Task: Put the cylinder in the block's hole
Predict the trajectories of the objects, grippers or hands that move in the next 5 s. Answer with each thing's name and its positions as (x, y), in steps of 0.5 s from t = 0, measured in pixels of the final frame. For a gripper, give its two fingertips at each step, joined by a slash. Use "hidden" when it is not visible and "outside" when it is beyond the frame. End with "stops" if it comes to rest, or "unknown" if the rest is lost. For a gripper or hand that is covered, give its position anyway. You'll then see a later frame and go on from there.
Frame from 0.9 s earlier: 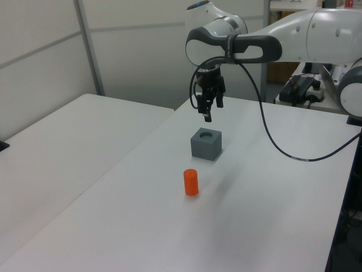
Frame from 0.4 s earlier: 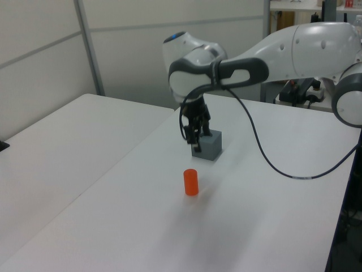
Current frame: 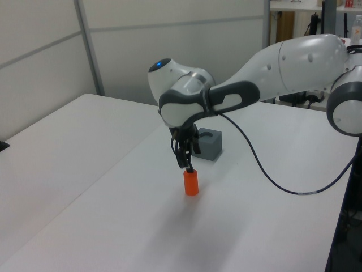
orange cylinder: (191, 182) (191, 182) (191, 181) (199, 144) (208, 121) (211, 119) (209, 124) (209, 128) (206, 129) stops
gripper: (198, 154)/(191, 171) (196, 166)/(190, 184) (194, 173)/(191, 184) (193, 143)/(188, 152) (218, 110)/(210, 117) (216, 114)/(209, 121) (216, 119)/(208, 125) (215, 123)/(208, 129) (217, 116)/(203, 127) (220, 102)/(205, 113) (215, 108)/(201, 121)

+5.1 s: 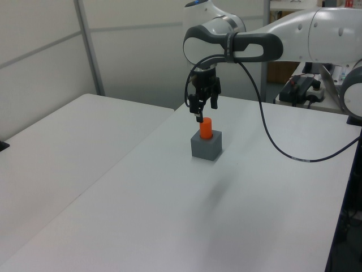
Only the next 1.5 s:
gripper: (214, 109)/(201, 122) (207, 114)/(195, 127) (208, 118)/(196, 131) (209, 119)/(197, 132)

